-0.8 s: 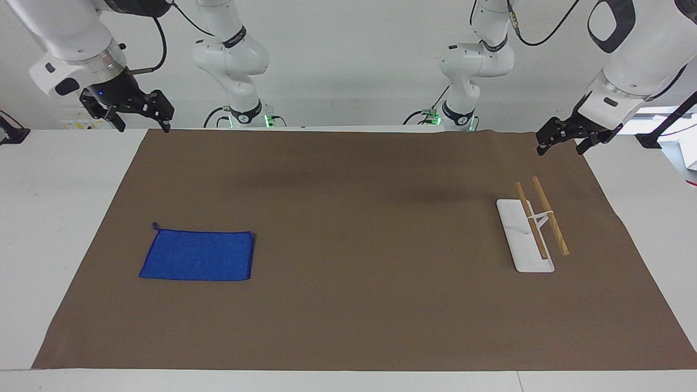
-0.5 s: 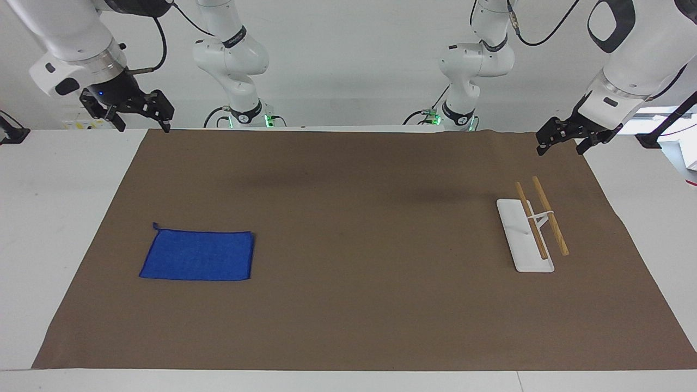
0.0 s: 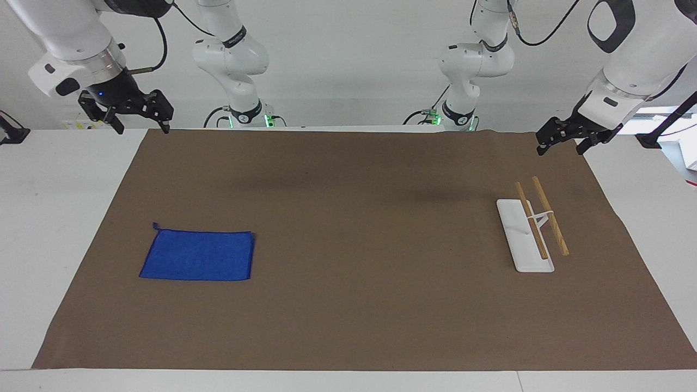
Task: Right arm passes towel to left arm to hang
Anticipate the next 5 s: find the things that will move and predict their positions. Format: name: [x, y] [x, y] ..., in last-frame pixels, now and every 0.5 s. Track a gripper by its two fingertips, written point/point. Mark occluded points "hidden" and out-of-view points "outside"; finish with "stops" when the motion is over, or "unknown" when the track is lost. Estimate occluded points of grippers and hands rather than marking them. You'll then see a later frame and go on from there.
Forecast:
blue towel: [198, 255] [198, 255] [198, 255] [198, 255] [199, 256] [201, 255] [218, 249] [263, 233] [321, 216] [358, 204] [372, 199]
robot's left gripper: [543, 152]/[579, 151] [543, 152]/[579, 151] [543, 152]/[579, 151] [543, 152]/[579, 151] [543, 152]/[579, 151] [543, 152]/[579, 151] [550, 153]/[585, 150] [541, 154]/[570, 144] [491, 192]/[502, 170] [443, 196]/[445, 173] [412, 202]/[414, 183]
robot's right gripper: [123, 133]/[165, 132] [157, 214]/[195, 210] [180, 245]/[212, 241] [186, 253]/[216, 250] [195, 253]/[209, 251] [201, 250]/[204, 250] [203, 237]/[205, 237] [259, 221]/[261, 221] [318, 205]/[320, 206] [352, 196]/[354, 197] [364, 191]/[365, 192]

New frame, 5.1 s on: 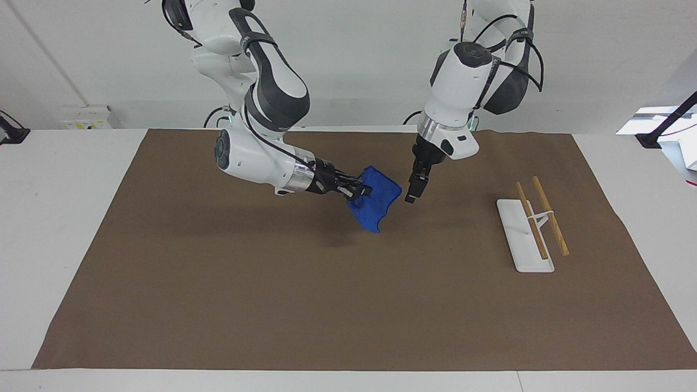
blue towel: [374, 198] [375, 197] [379, 197] [387, 198] [410, 200] [455, 202] [511, 209] [545, 214] [553, 216] [544, 220] [538, 222]
robot's left gripper: [410, 202]/[413, 184] [397, 199]/[401, 182] [398, 195]/[399, 190] [401, 194]/[402, 194] [415, 188]/[415, 188] [475, 176]/[475, 175] [543, 182]/[543, 181] [600, 187]/[599, 186] [611, 194]/[611, 193] [621, 195]/[620, 178] [624, 188]/[626, 164]
robot's right gripper: [367, 190]/[368, 191] [369, 189]/[370, 191] [373, 190]/[374, 191] [373, 189]/[375, 191] [328, 199]/[352, 205] [220, 211]/[256, 211] [120, 139]/[168, 140] [120, 130]/[167, 131] [125, 125]/[170, 125] [133, 117]/[177, 120] [132, 120]/[176, 123]

